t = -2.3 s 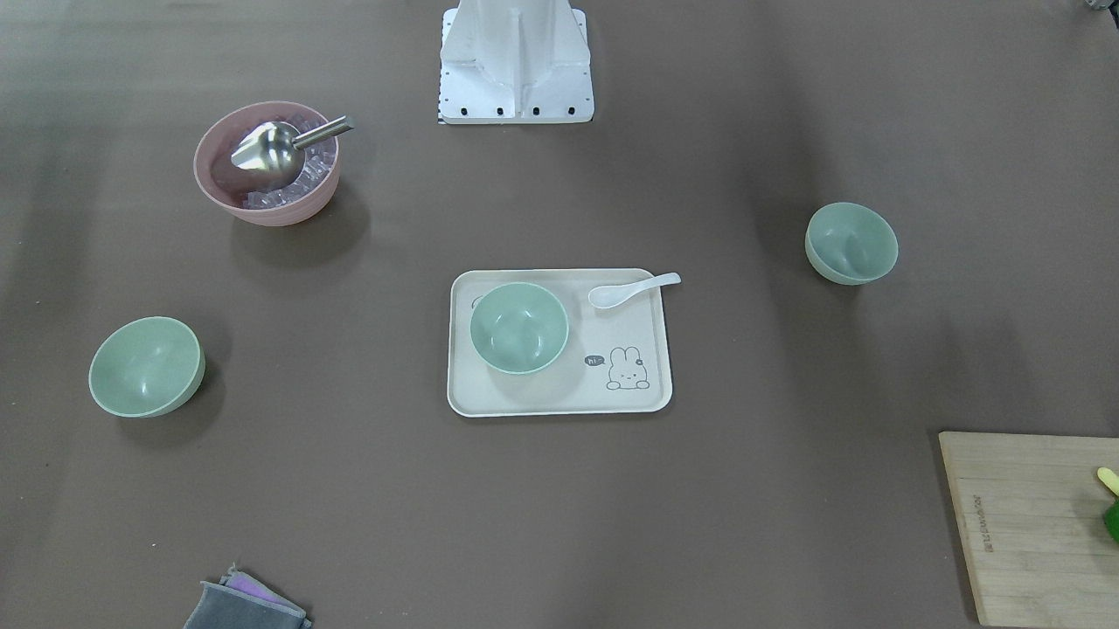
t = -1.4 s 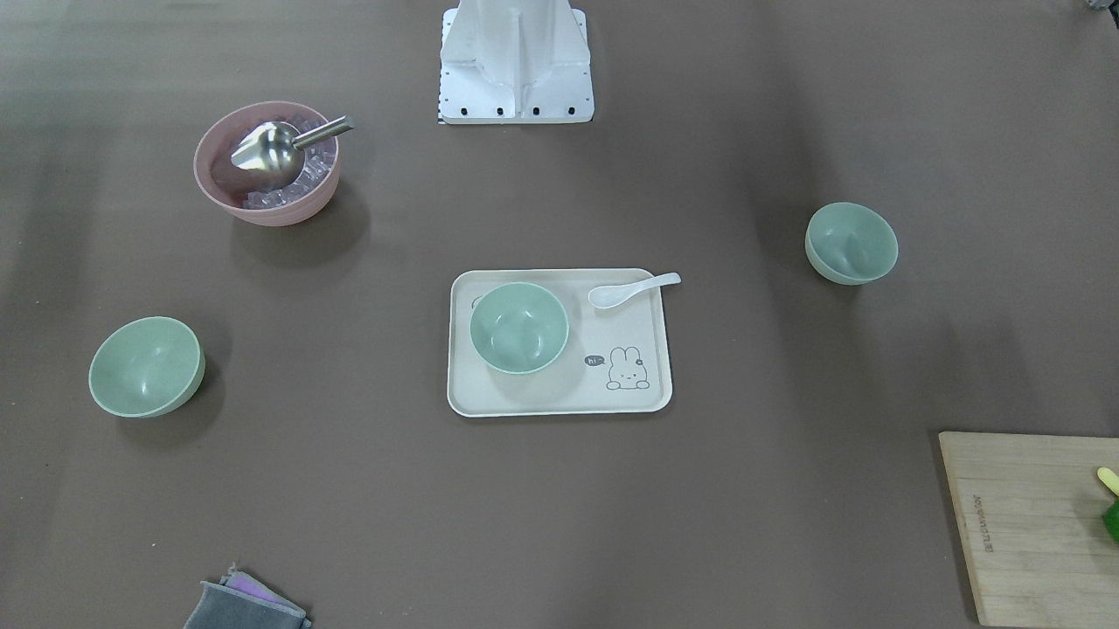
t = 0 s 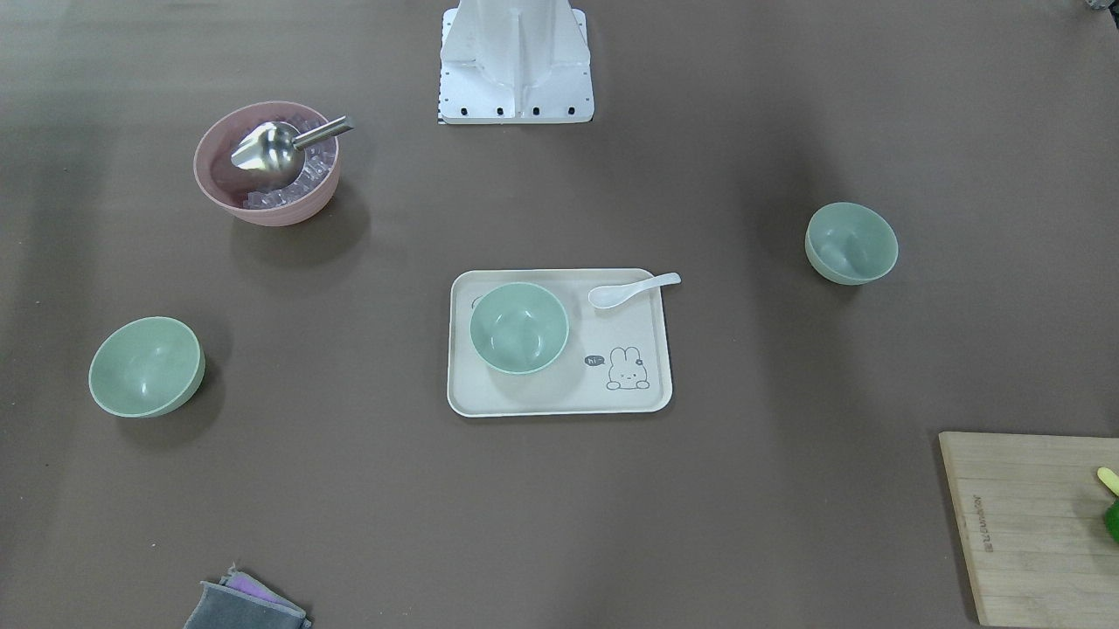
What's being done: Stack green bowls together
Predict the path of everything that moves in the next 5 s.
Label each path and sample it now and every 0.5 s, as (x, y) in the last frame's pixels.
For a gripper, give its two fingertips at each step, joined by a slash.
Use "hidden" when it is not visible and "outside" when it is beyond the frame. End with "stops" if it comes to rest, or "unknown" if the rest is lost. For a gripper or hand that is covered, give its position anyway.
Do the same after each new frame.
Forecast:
green bowl: (851, 243) (851, 243) (851, 243) (851, 243) (851, 243) (851, 243) (851, 243) (851, 243) (844, 243) (780, 248) (716, 252)
robot's left gripper: outside outside/(1101, 240) (1049, 277)/(989, 263) (965, 280)/(908, 268) (920, 271)/(878, 261) (903, 264)/(874, 256) (898, 251)/(874, 244) (897, 249)/(879, 244) (894, 249)/(881, 246) (886, 248)/(884, 247) (828, 249)/(826, 249)
robot's right gripper: outside outside (47, 278)/outside (73, 287)/outside stops

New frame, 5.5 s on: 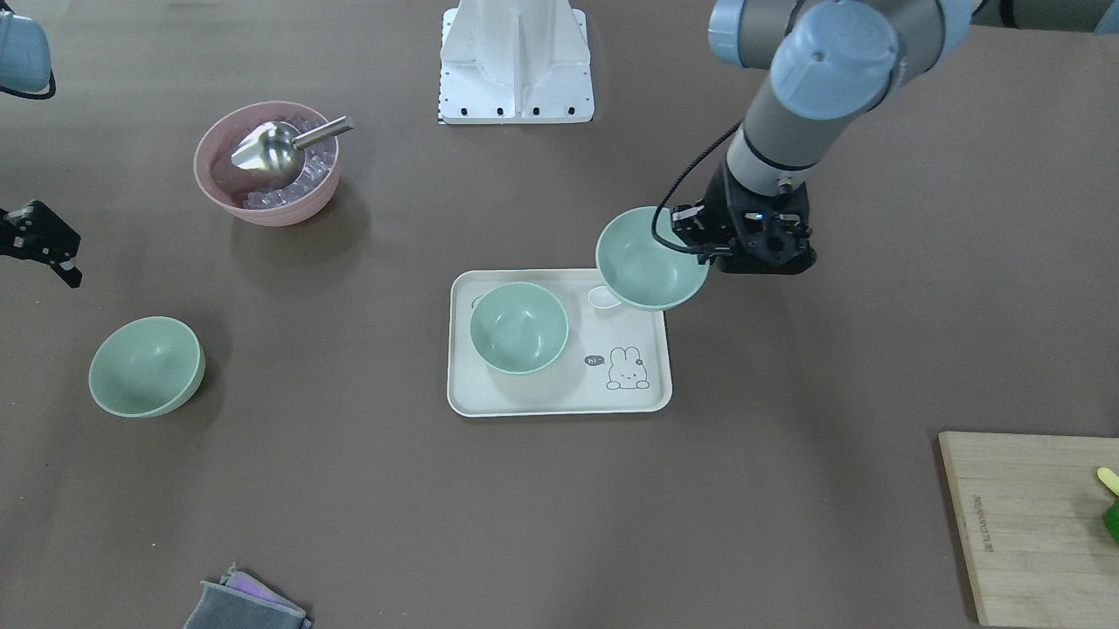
green bowl: (652, 257) (598, 273) (543, 290) (513, 303) (512, 311) (513, 317) stops
robot's left gripper: (709, 257)/(706, 257) (615, 272)/(612, 272) (576, 282)/(574, 283) (564, 292)/(561, 292) (562, 301)/(560, 301) (564, 307)/(561, 307) (563, 315)/(561, 315) stops

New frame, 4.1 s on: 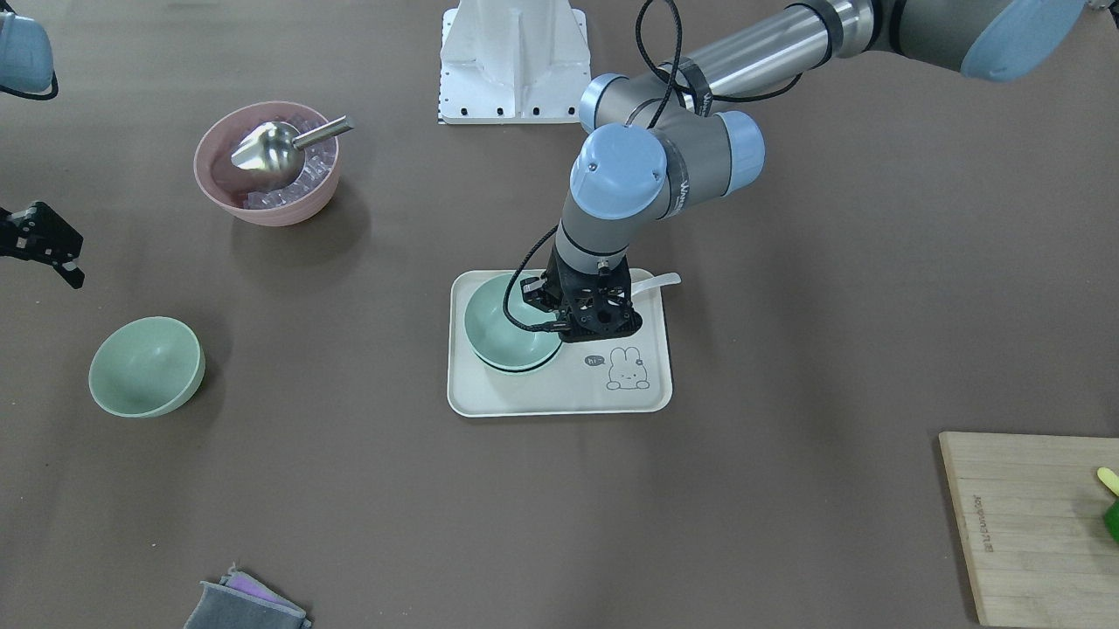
robot's left gripper: (562, 313)/(560, 313) (563, 315)/(561, 315) (562, 320)/(556, 320) (586, 326)/(537, 323) (649, 300)/(582, 296) (855, 295)/(780, 282) outside/(1079, 264) outside outside stops
robot's right gripper: (74, 288)/outside (77, 288)/outside (78, 289)/outside (78, 290)/outside (82, 293)/outside (83, 297)/outside (80, 302)/outside (81, 308)/(0, 317) (103, 332)/(33, 337) (124, 347)/(68, 350) (118, 354)/(90, 353)

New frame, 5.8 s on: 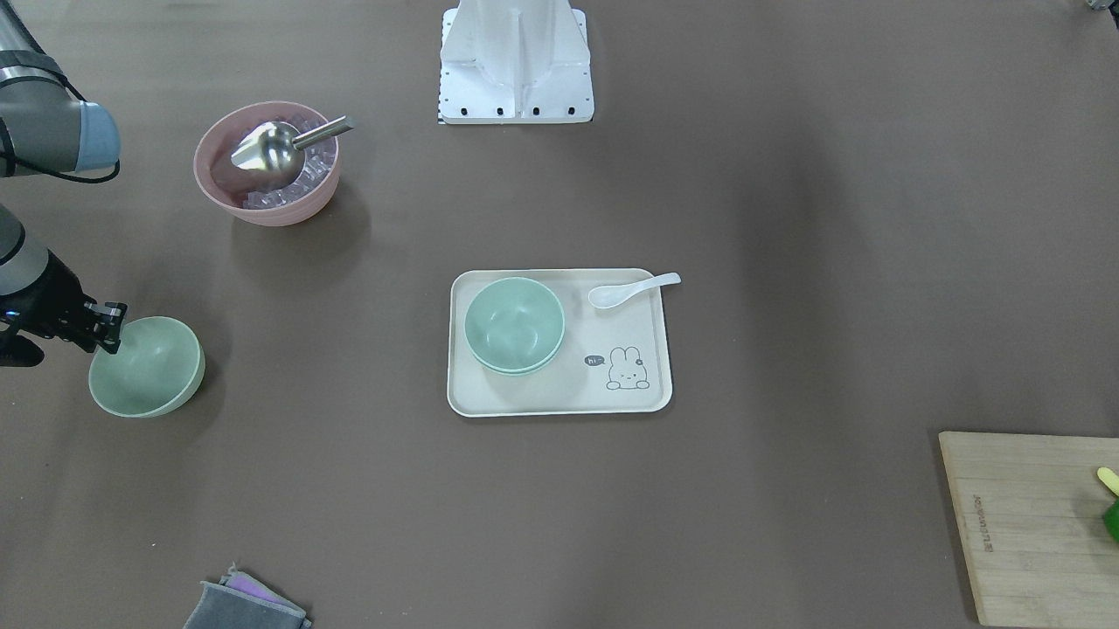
green bowl: (147, 367) (146, 366) (145, 365) (145, 364) (145, 364) (154, 359) (196, 348) (282, 335) (368, 322) (431, 313) (475, 307)
robot's right gripper: (113, 353)/(91, 352) (111, 353)/(92, 352) (112, 353)/(93, 352) (116, 354)/(92, 352) (111, 353)/(88, 351) (113, 355)/(99, 353) (125, 359)/(122, 359) (196, 364)/(192, 364) (323, 330)/(319, 330) (411, 295)/(408, 295) (455, 289)/(451, 289)

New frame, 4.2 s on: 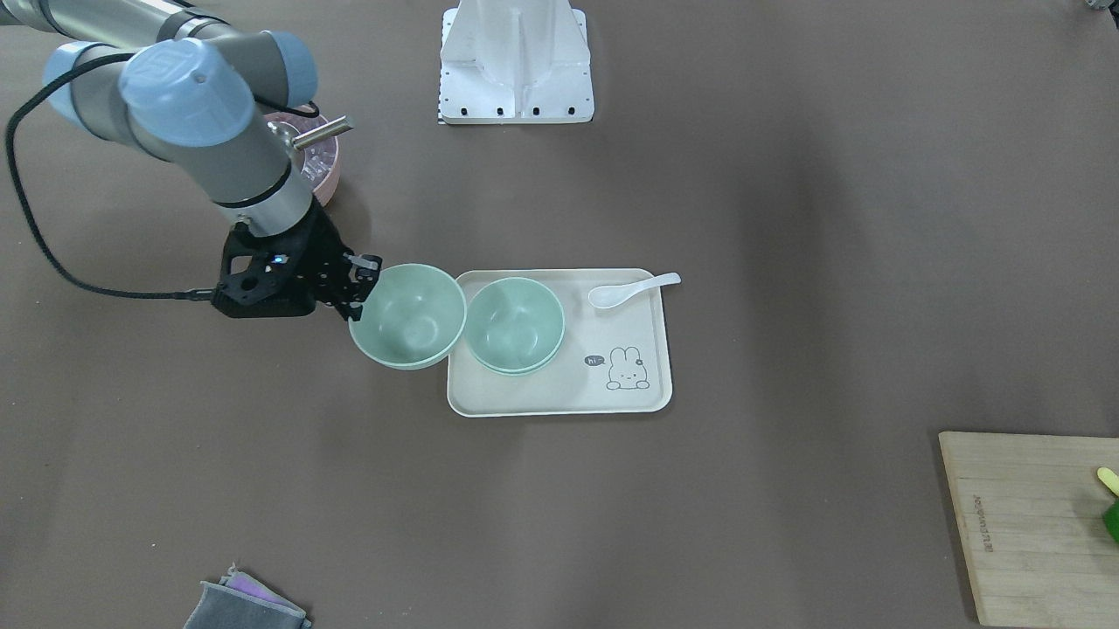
green bowl: (407, 316) (451, 310) (494, 304) (517, 302) (516, 307) (514, 311) (515, 314) stops
robot's right gripper: (372, 313)/(368, 313) (434, 286)/(430, 286) (465, 298)/(461, 298) (463, 308)/(459, 307) (463, 309)/(460, 308) (463, 310)/(459, 309) (465, 315)/(462, 314) (469, 318)/(466, 318) (468, 319)/(464, 319) (470, 319)/(461, 319) (492, 320)/(431, 319)

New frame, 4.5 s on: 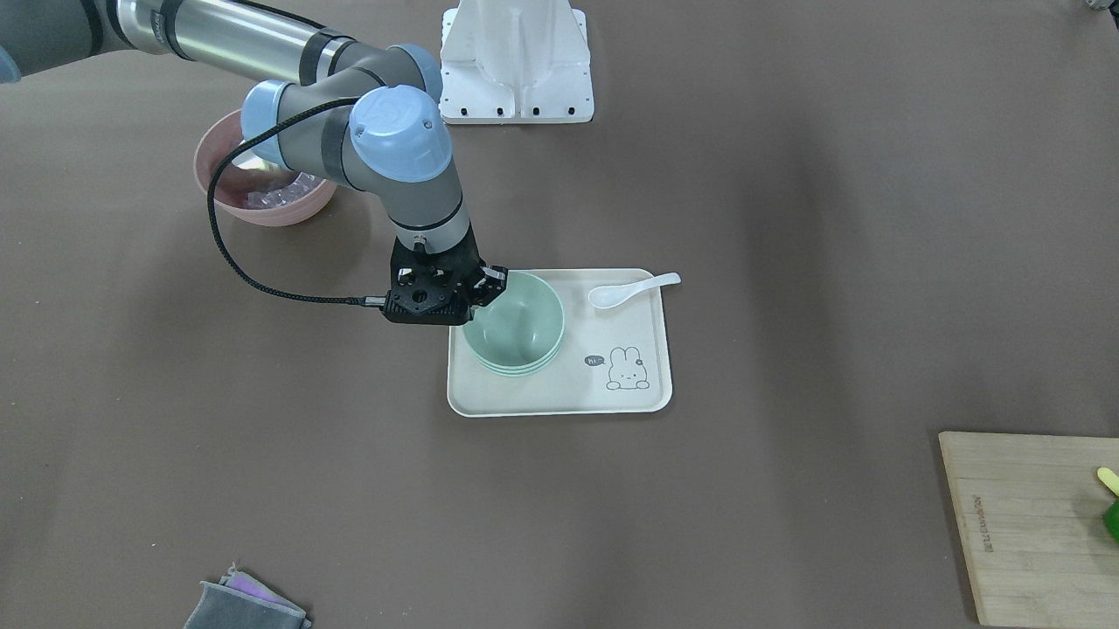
robot's right gripper: (471, 319)/(460, 319) (492, 321)/(430, 319) (393, 356)/(318, 360) (109, 388)/(13, 403) outside outside outside stops

